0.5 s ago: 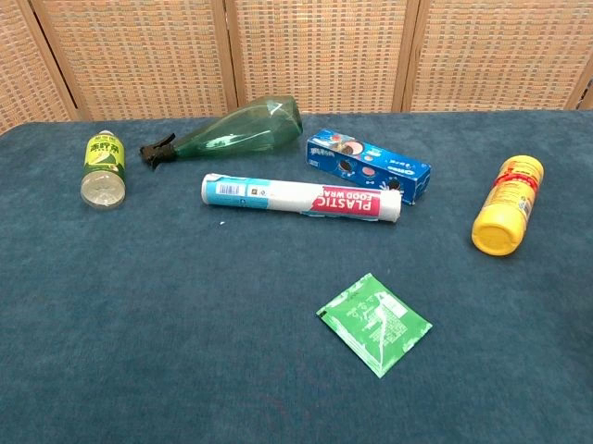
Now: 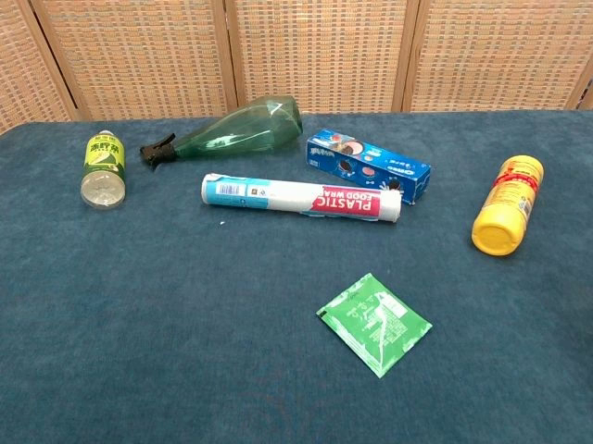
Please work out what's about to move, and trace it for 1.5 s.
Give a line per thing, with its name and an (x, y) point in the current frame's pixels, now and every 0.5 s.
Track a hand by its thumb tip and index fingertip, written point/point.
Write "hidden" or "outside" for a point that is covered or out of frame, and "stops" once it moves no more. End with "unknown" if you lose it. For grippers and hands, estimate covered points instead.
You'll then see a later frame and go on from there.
robot hand: outside outside (591, 171)/(576, 86) (489, 271)/(433, 200)

